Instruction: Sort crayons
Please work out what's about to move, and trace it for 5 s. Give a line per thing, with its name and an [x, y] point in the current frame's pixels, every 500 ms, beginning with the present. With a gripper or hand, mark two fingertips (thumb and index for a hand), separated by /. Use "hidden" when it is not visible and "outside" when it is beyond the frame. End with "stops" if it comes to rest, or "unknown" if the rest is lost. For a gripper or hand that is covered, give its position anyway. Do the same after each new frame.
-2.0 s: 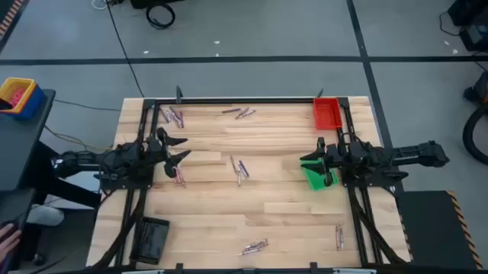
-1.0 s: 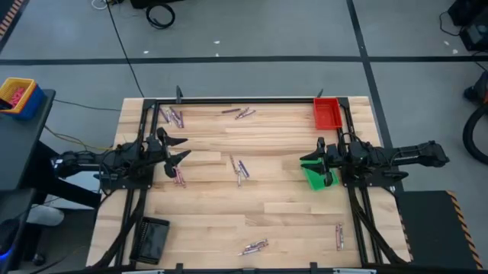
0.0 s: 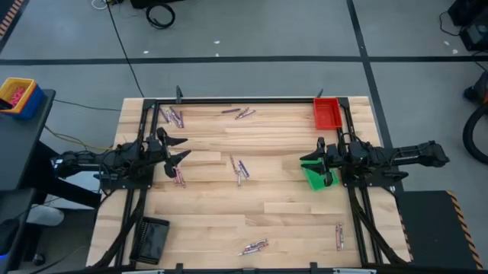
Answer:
robot's right gripper: [301, 165]/[300, 159] [301, 165]/[300, 159] [312, 145]/[311, 139] [325, 156]/[321, 149] [273, 181]/[271, 177] [279, 216]/[280, 214] [315, 254]/[318, 252] [338, 241]/[342, 239] [335, 234]/[341, 233] [335, 237]/[341, 235] [333, 240]/[338, 238]

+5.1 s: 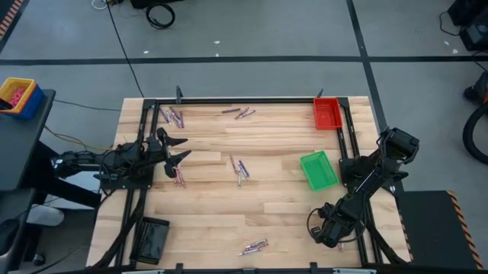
pink crayon: [338, 237] hidden hidden [321, 170] stops
pink crayon: [256, 247] [256, 247] [256, 247] [256, 247] [256, 247] [256, 247] [256, 247] [256, 248] [257, 248] [262, 248] [278, 245]
robot's right gripper: [333, 239]/[337, 238] [324, 235]/[326, 234] [312, 191]/[313, 190] [318, 170]/[320, 169] [313, 169]/[317, 167] [261, 198]/[263, 193] [260, 245]/[260, 238] [264, 252]/[263, 245] [265, 250]/[264, 243] [266, 248]/[266, 246] [298, 243]/[298, 241]

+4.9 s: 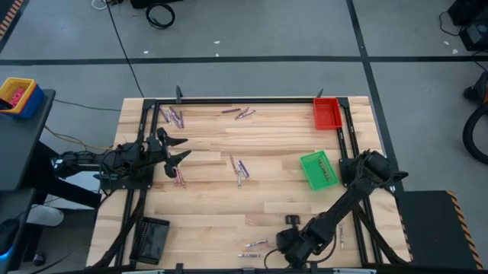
pink crayon: [278, 245] hidden hidden hidden hidden hidden hidden [323, 172] stops
robot's right gripper: [288, 246]/[288, 244] [306, 241]/[306, 238] [302, 238]/[302, 235] [301, 226]/[301, 225] [320, 177]/[321, 176] [323, 179]/[324, 178] [319, 177]/[323, 174] [262, 169]/[266, 166] [231, 171]/[235, 166] [233, 159]/[237, 155] [231, 159]/[236, 155]

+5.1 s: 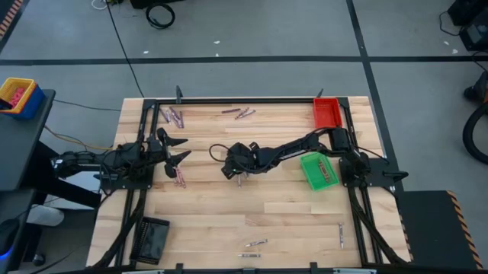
purple crayon: [244, 169] [244, 169] hidden hidden [266, 159] [272, 156] [278, 153] [284, 150] [289, 148] [294, 146] [298, 144]
gray crayon: [242, 171] [242, 171] hidden hidden [259, 162] [268, 158] [276, 155] [282, 152] [287, 149] [292, 147] [295, 145]
gray crayon: [239, 178] [241, 177] [245, 175] hidden [259, 172] [267, 170] [274, 168] [282, 165] [290, 162] [295, 160] [296, 159]
hand on the right: outside outside outside outside outside outside outside outside [280, 256]/[285, 248] [281, 242]/[285, 235] [286, 251]/[289, 243]
robot's right gripper: [231, 159]/[236, 154] [230, 161]/[235, 156] [230, 163]/[234, 159] [231, 157]/[232, 157] [272, 141]/[272, 140] [247, 149]/[250, 145] [249, 130]/[253, 125] [257, 115]/[259, 109] [258, 114]/[258, 108] [260, 111]/[260, 106] [268, 114]/[268, 112]

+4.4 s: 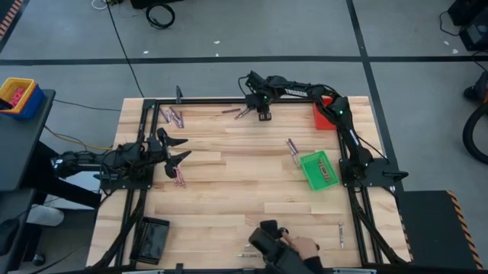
pink crayon: hidden hidden [271, 116] [285, 121] [302, 128] hidden hidden [316, 170] stops
purple crayon: [294, 146] [297, 144] [301, 142] [303, 142] [303, 142] [303, 142] [303, 142] [303, 142] [303, 142] [305, 141] hidden
hand on the right: [281, 241]/[284, 233] [285, 249]/[288, 241] [289, 258]/[293, 250] [296, 266]/[300, 258] outside outside outside outside outside outside outside
robot's right gripper: [260, 111]/[259, 106] [266, 114]/[265, 111] [266, 115]/[266, 114] [277, 117]/[277, 116] [322, 151]/[323, 150] [315, 167]/[316, 166] [309, 160]/[314, 158] [307, 140]/[312, 138] [302, 143]/[307, 140] stops

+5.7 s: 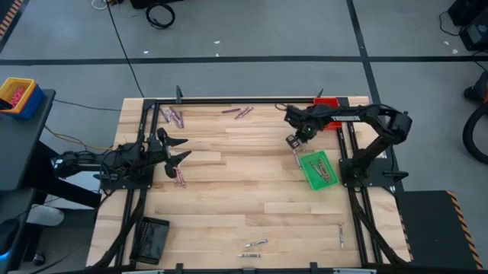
robot's right gripper: [302, 139]/[303, 138] [321, 113]/[322, 112] [319, 116]/[321, 115] [319, 117]/[321, 117] [313, 115]/[319, 114] [294, 141]/[299, 138] [295, 144]/[300, 141] [295, 144]/[296, 143] [265, 148]/[265, 148] [277, 152]/[277, 148] [285, 149]/[284, 145]

